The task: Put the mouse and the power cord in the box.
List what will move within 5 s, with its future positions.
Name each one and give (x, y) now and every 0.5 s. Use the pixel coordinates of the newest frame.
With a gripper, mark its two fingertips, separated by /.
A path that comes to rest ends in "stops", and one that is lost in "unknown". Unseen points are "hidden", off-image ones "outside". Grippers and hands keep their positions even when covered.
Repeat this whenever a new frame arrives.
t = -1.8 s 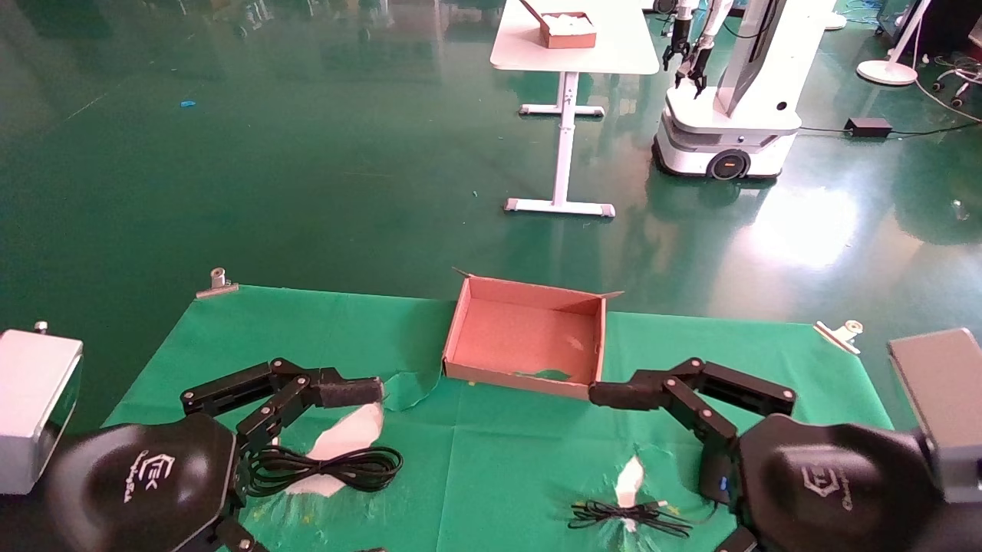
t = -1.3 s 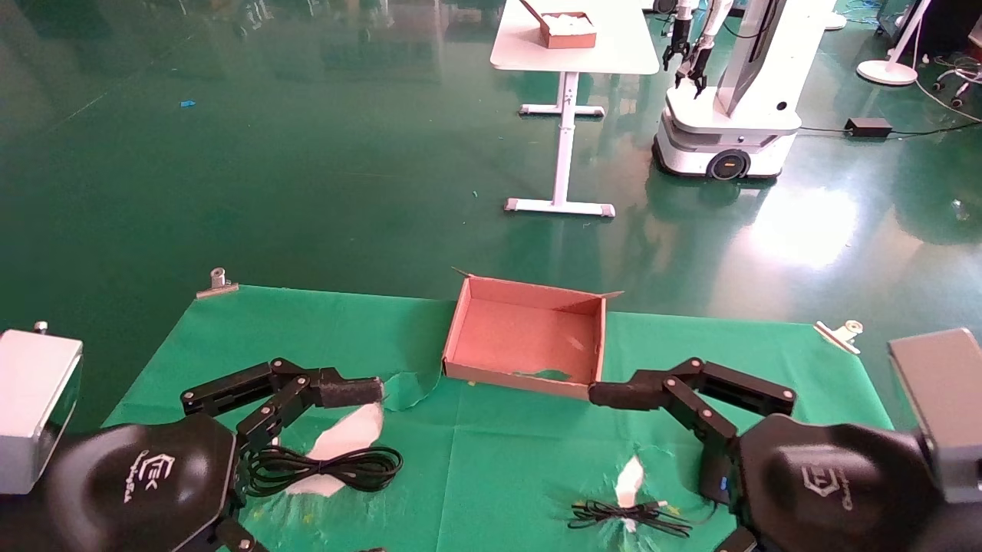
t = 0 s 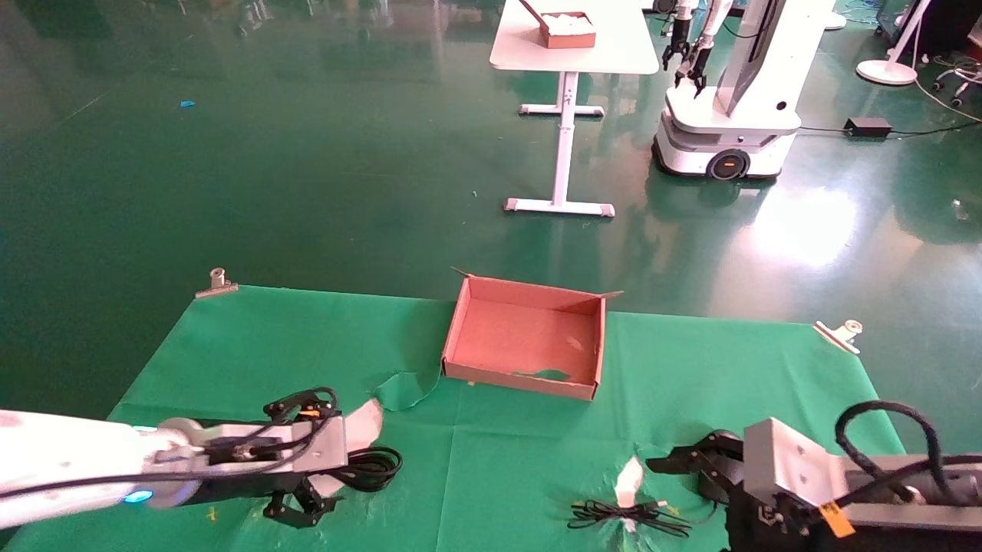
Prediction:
black coiled power cord: (319, 469) (319, 469) (319, 469) (319, 469) (320, 467) (324, 455) (327, 446) (330, 437) (383, 373) (545, 295) (524, 321)
black wired mouse: (721, 469) (721, 469) (721, 469) (721, 469) (721, 469) (721, 469) (721, 469) (721, 467) (713, 430) (716, 328) (801, 357)
robot's left gripper: (330, 497)/(332, 431) (317, 482)/(322, 423) (316, 482)/(320, 423) (315, 482)/(319, 423) (316, 481)/(320, 425) (319, 473)/(321, 432) (321, 460)/(322, 442) (322, 454)/(323, 446) (380, 378)/(379, 369) (519, 314)/(520, 307) (517, 321)/(520, 313)
robot's right gripper: (640, 550)/(651, 464) outside/(661, 472) (658, 541)/(665, 467) (632, 515)/(636, 452) (625, 509)/(630, 450) (623, 502)/(627, 459) (622, 490)/(624, 472) (622, 484)/(623, 479) (648, 386)/(648, 382) (734, 249)/(736, 245) (746, 233)/(747, 229)

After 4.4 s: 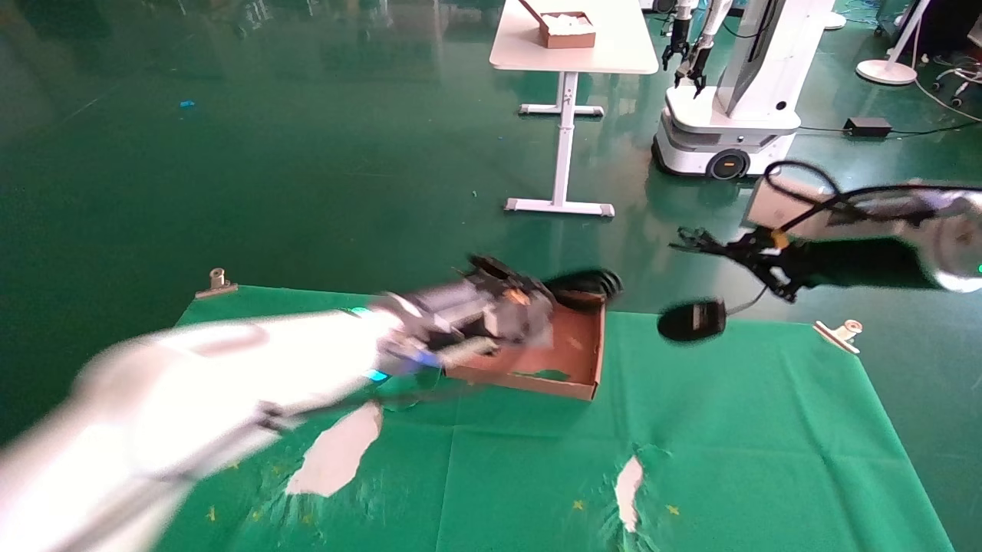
black coiled power cord: (551, 290) (523, 317) (530, 337) stops
black wired mouse: (692, 320) (813, 360) (753, 345) (654, 326) (567, 342) (545, 353) (551, 358) stops
robot's left gripper: (504, 315)/(504, 306) (518, 321)/(520, 314) (507, 316)/(511, 302) (383, 265)/(381, 233) (330, 270)/(323, 221) (327, 274)/(320, 221) (327, 276)/(319, 222) (327, 275)/(319, 222) (327, 275)/(319, 222) (324, 291)/(313, 238) (334, 363)/(312, 311)
robot's right gripper: (719, 264)/(721, 261) (750, 233)/(752, 230) (719, 233)/(721, 230) (647, 244)/(647, 241) (521, 262)/(521, 258) (518, 287)/(518, 284) (523, 289)/(524, 282) (515, 323)/(521, 299) (511, 360)/(530, 312) (527, 390)/(553, 323) (568, 461)/(587, 360)

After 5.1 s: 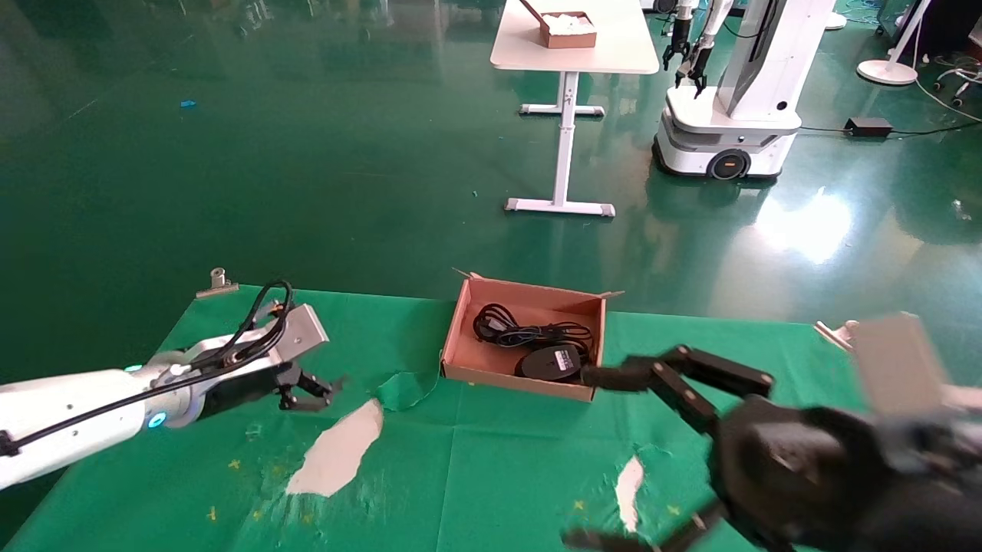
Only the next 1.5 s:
robot's left gripper: (340, 376)/(317, 324) (382, 423)/(355, 367) (406, 465)/(385, 385) outside/(365, 416)
robot's right gripper: (578, 482)/(594, 371) (599, 528)/(607, 396) stops

